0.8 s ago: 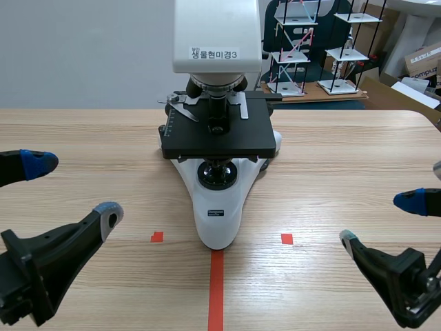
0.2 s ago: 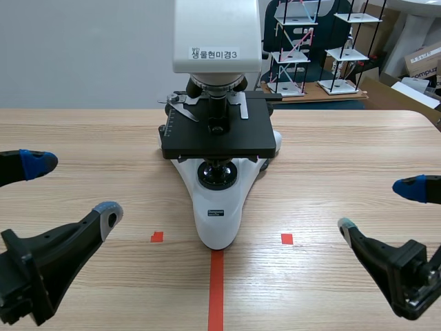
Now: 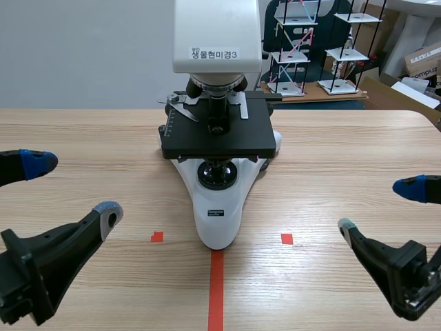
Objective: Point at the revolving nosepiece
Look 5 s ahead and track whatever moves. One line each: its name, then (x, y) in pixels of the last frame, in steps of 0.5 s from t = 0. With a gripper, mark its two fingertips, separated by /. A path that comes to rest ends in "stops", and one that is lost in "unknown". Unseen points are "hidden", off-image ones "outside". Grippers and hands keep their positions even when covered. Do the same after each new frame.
right gripper: (394, 187)/(342, 223) (394, 187)/(342, 223) (394, 187)/(342, 223) (384, 165)/(353, 185) (374, 144)/(365, 147) (339, 82)/(329, 83) (291, 72)/(282, 75) (277, 79)/(269, 82) stops

